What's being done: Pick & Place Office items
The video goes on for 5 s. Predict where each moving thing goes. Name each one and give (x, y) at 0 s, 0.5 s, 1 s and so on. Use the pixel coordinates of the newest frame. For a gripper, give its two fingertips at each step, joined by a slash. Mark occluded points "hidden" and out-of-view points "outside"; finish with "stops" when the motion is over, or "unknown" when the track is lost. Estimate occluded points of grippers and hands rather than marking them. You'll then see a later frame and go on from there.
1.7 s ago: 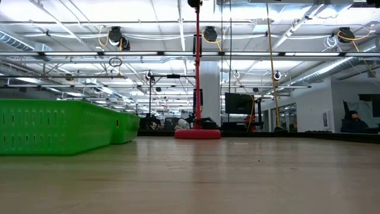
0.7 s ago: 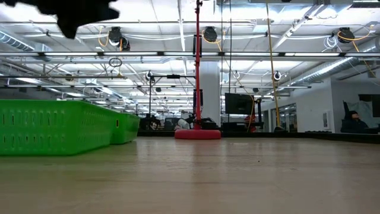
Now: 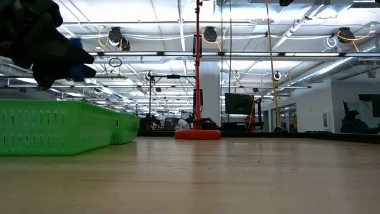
blue whiteboard eraser: (77, 59) (44, 118) (28, 143) stops
black whiteboard eraser: hidden hidden hidden hidden hidden hidden hidden (354, 152) (349, 151) (345, 151) (324, 126)
robot's left gripper: (96, 72)/(94, 60) (89, 86)/(86, 73) (95, 75)/(88, 51) (103, 36)/(92, 6) (103, 38)/(91, 10) (105, 40)/(96, 14) (114, 46)/(110, 24) stops
robot's right gripper: outside outside outside outside outside outside outside (352, 107)/(330, 106) (364, 128)/(344, 129) (378, 144)/(356, 139) (369, 144)/(352, 140)

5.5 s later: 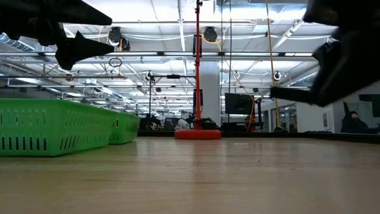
black whiteboard eraser: (299, 96) (236, 62) (225, 53) (218, 46) (217, 45) (215, 46) (214, 49) (197, 47) (155, 36) (117, 33) (95, 59)
robot's left gripper: (114, 47)/(112, 21) (133, 50)/(133, 14) (175, 37)/outside (205, 55)/(216, 21) (208, 58)/(218, 29) (210, 51)/(216, 36) (212, 46)/(214, 40) (211, 26)/(213, 20) outside (111, 26)/(108, 20) (92, 58)/(89, 53)
robot's right gripper: (318, 95)/(310, 96) (250, 69)/(247, 67) (233, 61)/(232, 55) (230, 57)/(230, 51) (229, 55)/(229, 50) (229, 55)/(229, 50) (228, 54)/(228, 51) (247, 28)/(246, 31) (273, 7)/(270, 19) (280, 9)/(276, 22) (280, 11)/(276, 23)

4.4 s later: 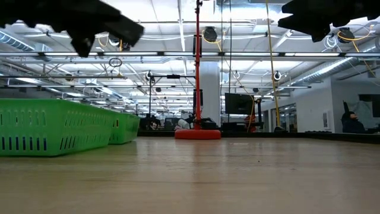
black whiteboard eraser: (122, 28) (100, 54) (82, 80) (72, 97) (69, 101) hidden hidden hidden hidden hidden hidden
robot's left gripper: (124, 21)/(122, 15) (92, 58)/(90, 52) (83, 73)/(80, 68) (76, 94)/(74, 89) (76, 93)/(75, 87) (78, 96)/(75, 84) (82, 93)/(78, 77) (96, 26)/(85, 4) stops
robot's right gripper: (280, 9)/(276, 22) (280, 10)/(276, 23) (279, 13)/(276, 25) (279, 14)/(276, 26) (279, 14)/(276, 26) (279, 14)/(276, 25) (279, 14)/(276, 25) (279, 13)/(276, 25) outside outside outside

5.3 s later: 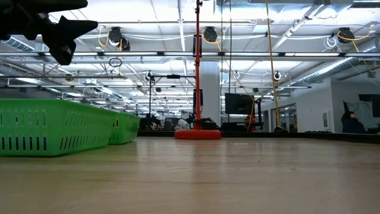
dark blue whiteboard eraser: hidden (369, 163) (368, 163) (368, 163) (365, 164) (341, 124) (287, 25) (222, 11) (208, 24) (210, 29) (213, 31)
robot's left gripper: (97, 22)/(87, 3) (97, 23)/(86, 3) (98, 25)/(85, 1) (98, 25)/(85, 1) (98, 25)/(85, 1) (98, 25)/(85, 1) (98, 26)/(85, 2) (103, 31)/(94, 9) (124, 36)/(120, 14) (177, 26)/outside (201, 42)/(212, 17)
robot's right gripper: outside outside outside outside/(357, 158) outside/(350, 154) outside/(356, 147) (315, 5)/(288, 22) (230, 14)/(225, 25) (217, 31)/(214, 37) (225, 45)/(226, 41) (226, 42)/(227, 38)

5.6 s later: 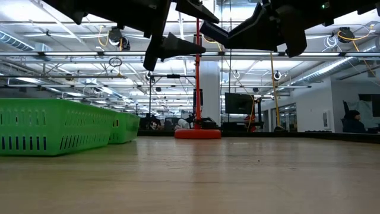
dark blue whiteboard eraser: (216, 34) (216, 36) (215, 37) (215, 36) (208, 27) (184, 15) (160, 17) hidden hidden hidden hidden
robot's left gripper: (205, 49)/(217, 21) (207, 43)/(215, 26) (208, 41)/(214, 28) (209, 38)/(213, 30) (205, 25)/(208, 18) (181, 9)/(183, 3) (130, 27)/(130, 22) (69, 90)/(67, 84) (59, 95)/(53, 80) outside outside
robot's right gripper: (226, 43)/(227, 39) (226, 43)/(227, 39) (226, 44)/(227, 40) (227, 45)/(228, 41) (235, 26)/(236, 29) outside/(267, 13) outside/(278, 11) outside/(277, 14) (283, 3)/(275, 19) stops

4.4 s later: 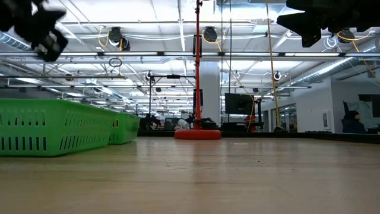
robot's left gripper: (64, 16)/outside outside (89, 17)/(78, 4) (84, 21)/(76, 11) (84, 25)/(74, 16) (87, 35)/(76, 24) (92, 51)/(85, 43) stops
robot's right gripper: (283, 3)/(275, 18) (283, 4)/(275, 18) (283, 3)/(275, 17) (284, 4)/(275, 17) (284, 4)/(275, 17) (284, 6)/(275, 17) (289, 25)/(278, 35) (284, 27)/(276, 37) (288, 31)/(282, 40) (289, 49)/(285, 57) (293, 70)/(288, 75)

